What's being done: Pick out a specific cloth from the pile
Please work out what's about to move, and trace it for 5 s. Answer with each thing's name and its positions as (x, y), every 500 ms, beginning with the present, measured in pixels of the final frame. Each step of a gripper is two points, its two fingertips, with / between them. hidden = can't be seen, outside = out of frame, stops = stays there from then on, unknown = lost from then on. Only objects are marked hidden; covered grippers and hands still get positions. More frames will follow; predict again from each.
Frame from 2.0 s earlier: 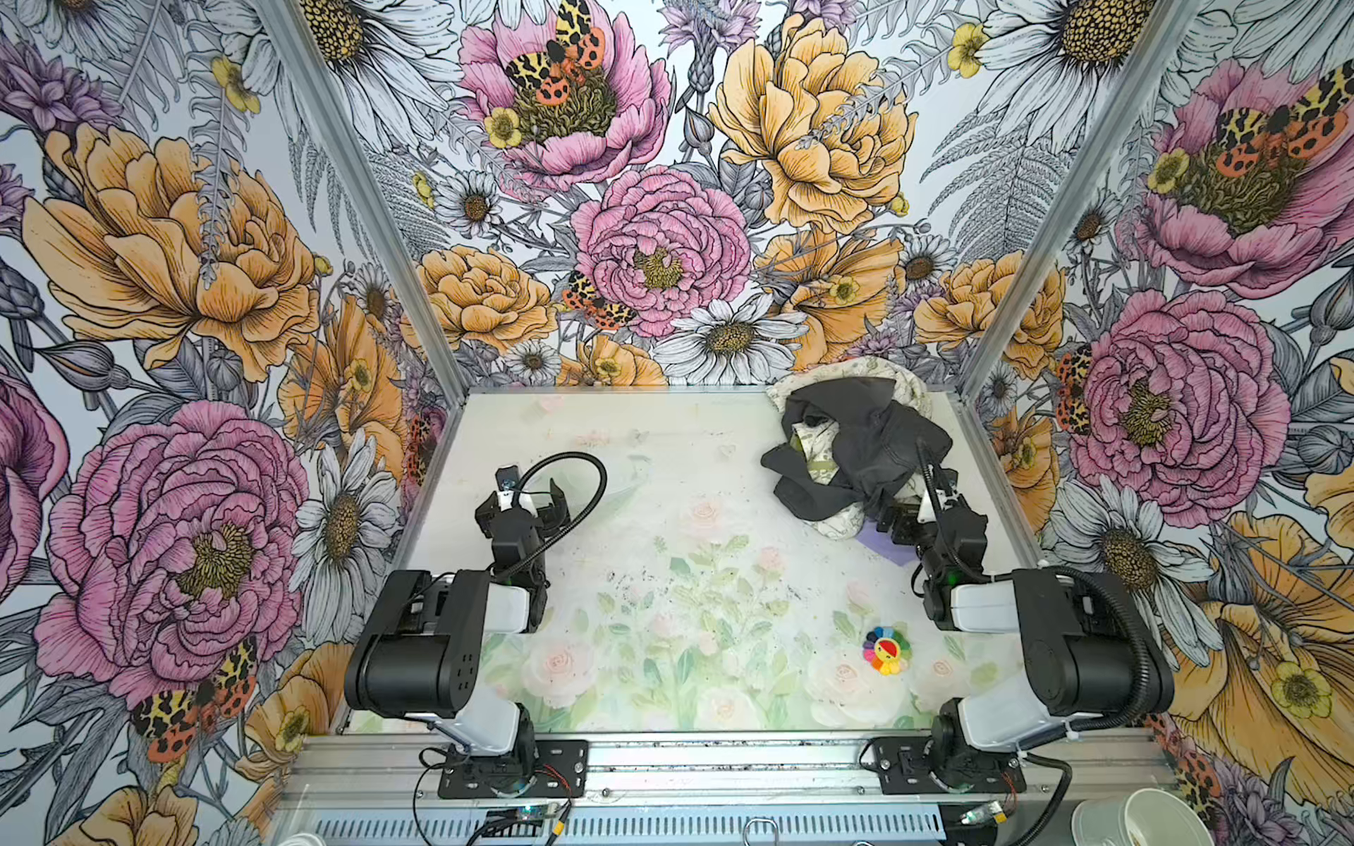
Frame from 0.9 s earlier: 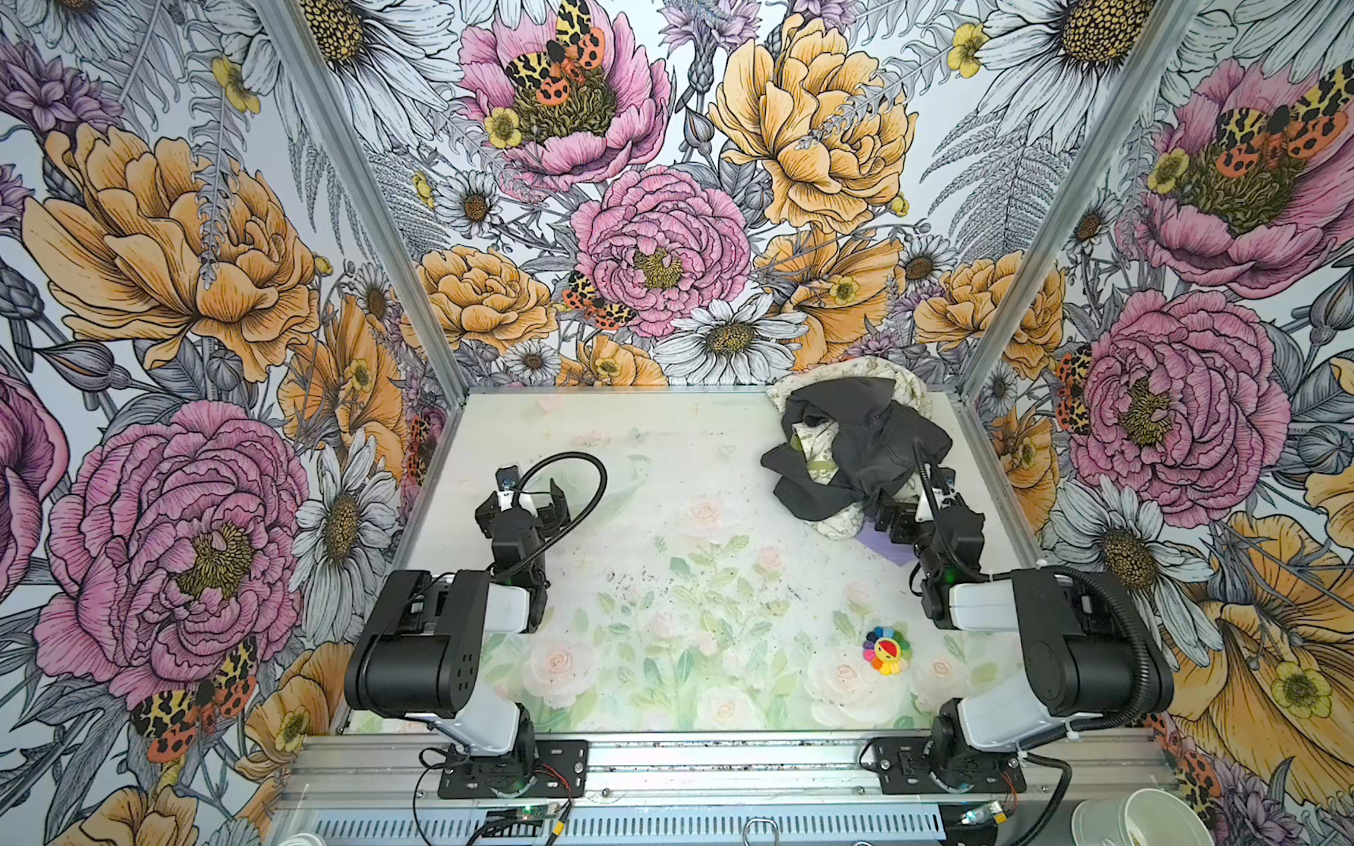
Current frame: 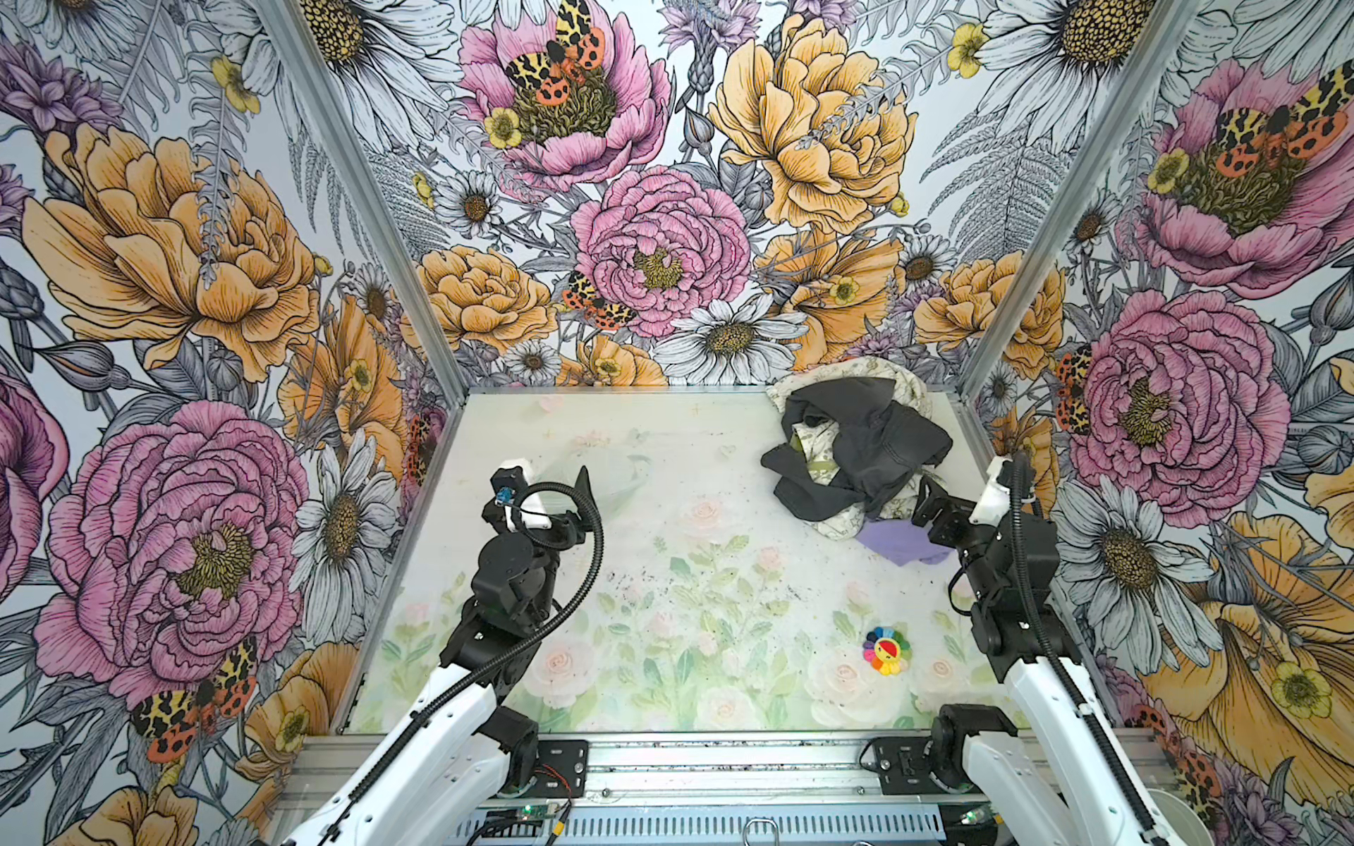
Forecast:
purple cloth: (893, 520) (893, 520) (893, 520) (893, 520) (893, 520) (893, 520) (893, 512) (896, 498) (896, 486) (906, 485) (934, 478)
left gripper: (512, 470)/(584, 465) (565, 495)/(633, 505) (578, 508)/(643, 520) stops
right gripper: (922, 478)/(979, 482) (914, 508)/(958, 514) (903, 527)/(935, 533) (895, 538)/(921, 539) (895, 544)/(913, 538) (897, 546)/(905, 541) (902, 529)/(908, 525) (915, 493)/(921, 489) (925, 456)/(932, 452) (942, 417)/(948, 413) (956, 368)/(962, 363)

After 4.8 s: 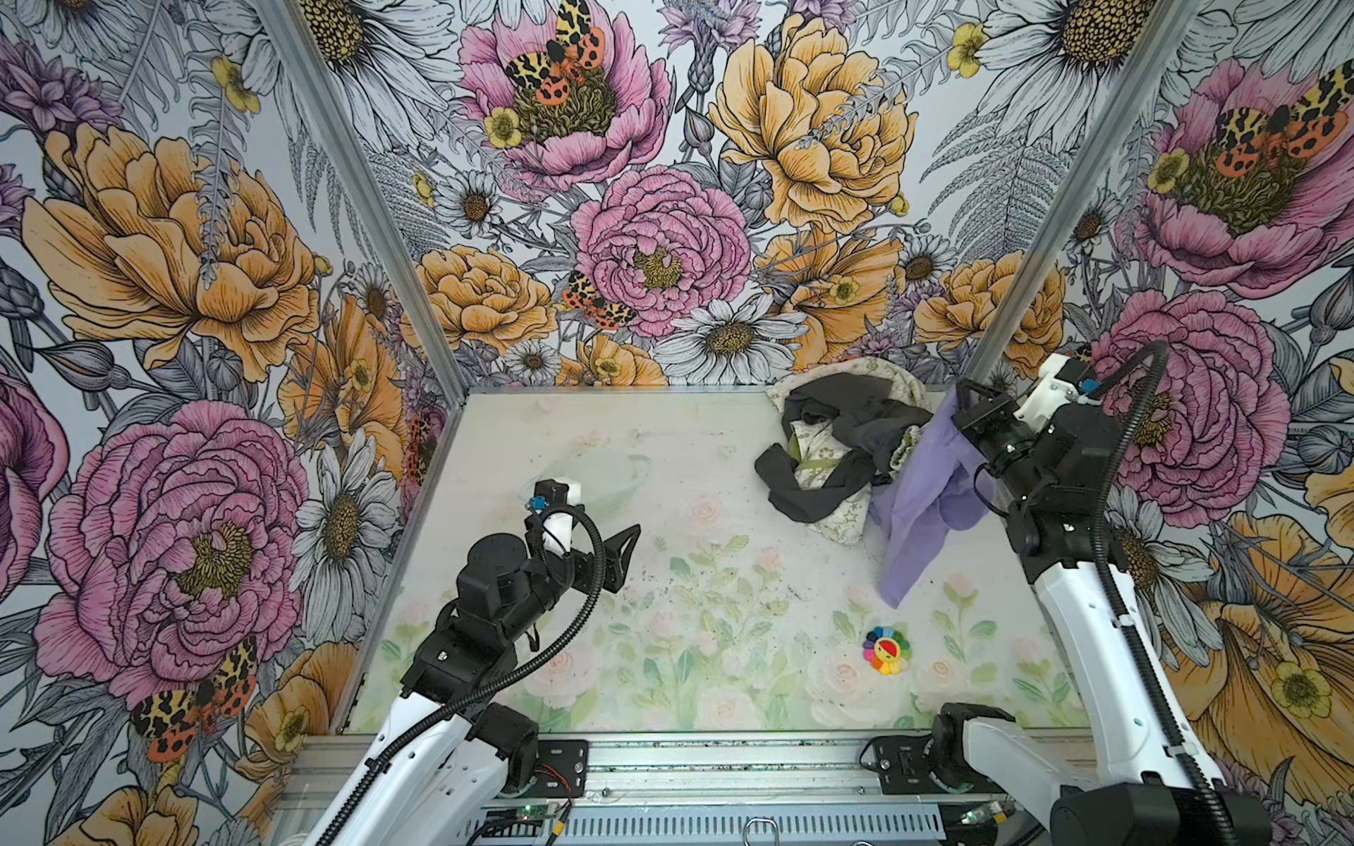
purple cloth: (931, 491) (939, 459) (880, 431) (791, 483) (786, 516) (787, 531) (787, 531) (787, 531) (787, 531) (810, 532) (778, 497)
cream patterned cloth: (848, 444) (848, 448) (848, 448) (854, 452) (863, 462) stops
left gripper: (578, 510)/(641, 525) (578, 510)/(639, 525) (575, 512)/(639, 527) (575, 512)/(639, 527) (599, 519)/(654, 529) (677, 521)/(715, 534) (750, 518)/(773, 539) (770, 527)/(784, 548) (775, 532)/(782, 541) (790, 495)/(795, 499) (764, 404)/(770, 408)
right gripper: (954, 387)/(961, 383) (958, 340)/(964, 333) (872, 294)/(878, 290) (717, 359)/(721, 353) (746, 426)/(750, 410) (811, 475)/(816, 450) (864, 492)/(871, 464) (881, 494)/(887, 464) stops

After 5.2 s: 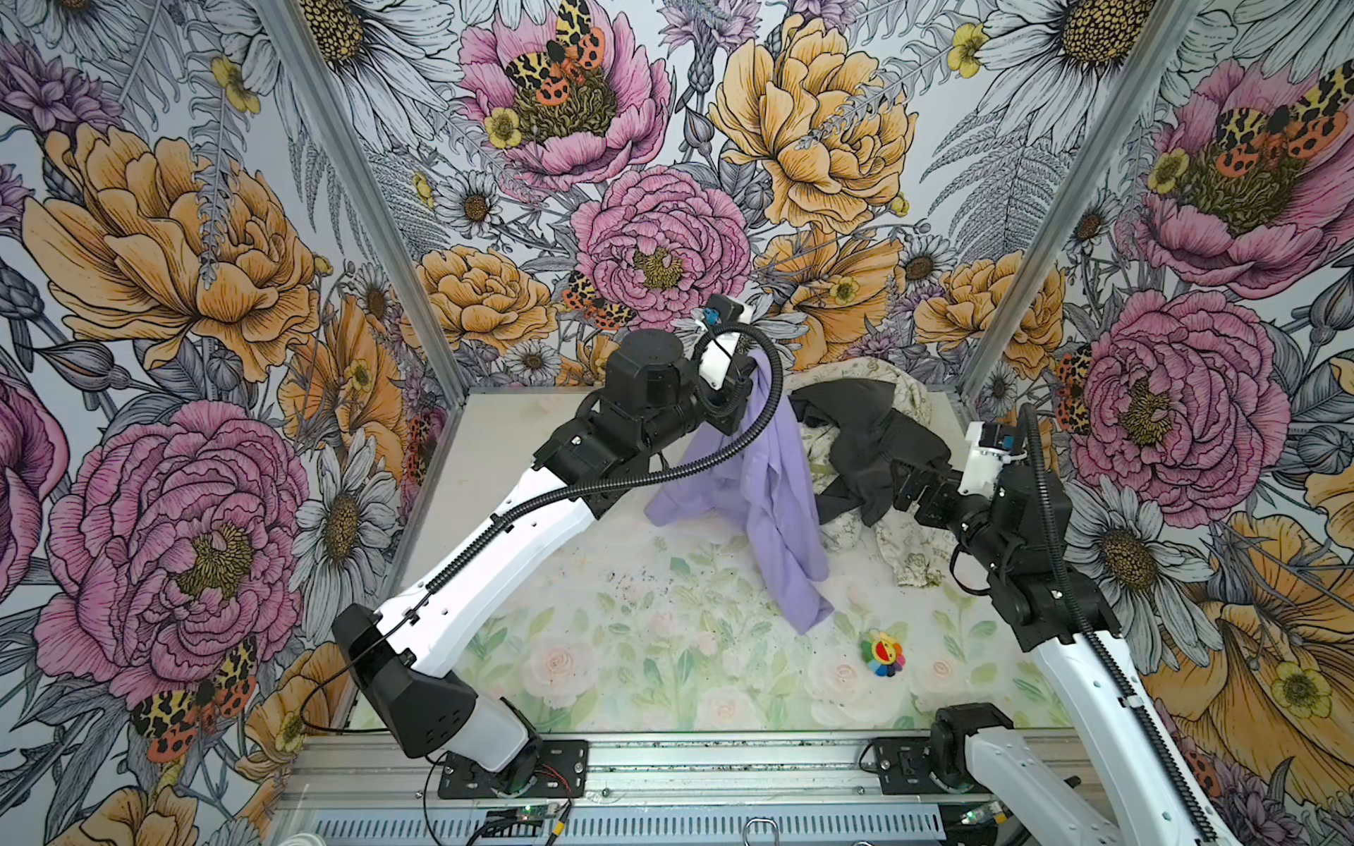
purple cloth: (755, 478) (644, 421) (574, 409) (579, 436) (581, 464) (580, 471) (593, 479) stops
left gripper: (747, 364)/(753, 368) (631, 297)/(638, 301) (573, 288)/(579, 290) (559, 345)/(566, 347) (526, 418)/(533, 420) (515, 458)/(524, 460) (567, 488)/(580, 491) (601, 528)/(617, 535) (608, 489)/(638, 495) (631, 505)/(656, 513) (634, 502)/(661, 507)
right gripper: (891, 499)/(895, 461) (887, 500)/(891, 464) (875, 507)/(879, 469) (866, 514)/(870, 474) (861, 516)/(863, 476) (861, 516)/(863, 476) (863, 518)/(863, 476) stops

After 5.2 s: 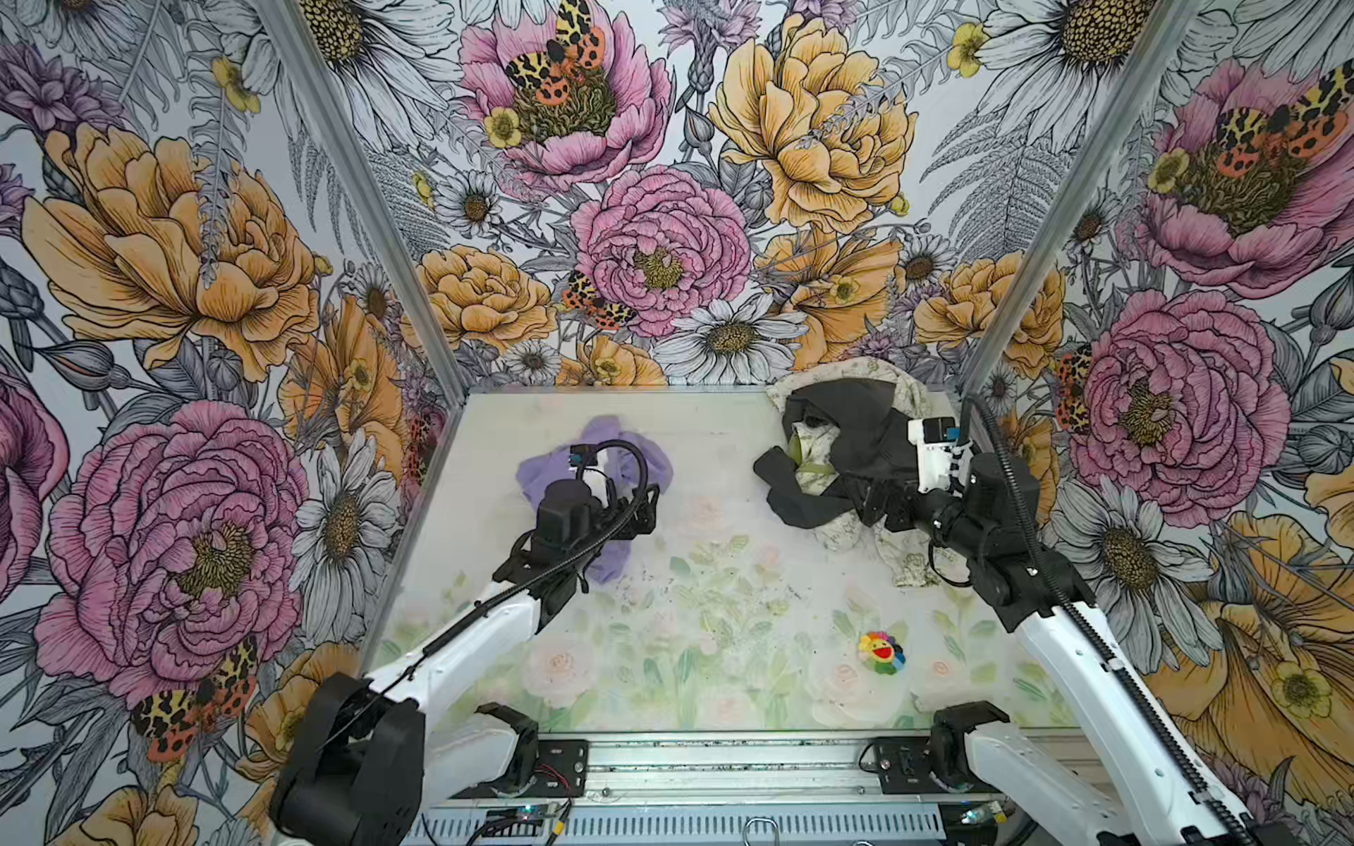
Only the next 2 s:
left gripper: (624, 484)/(658, 486) (527, 486)/(579, 484) (478, 507)/(541, 500) (488, 497)/(546, 490) (496, 487)/(553, 481)
right gripper: (857, 516)/(855, 480) (865, 524)/(873, 488) (873, 528)/(918, 503) (874, 514)/(929, 498) (874, 504)/(931, 492)

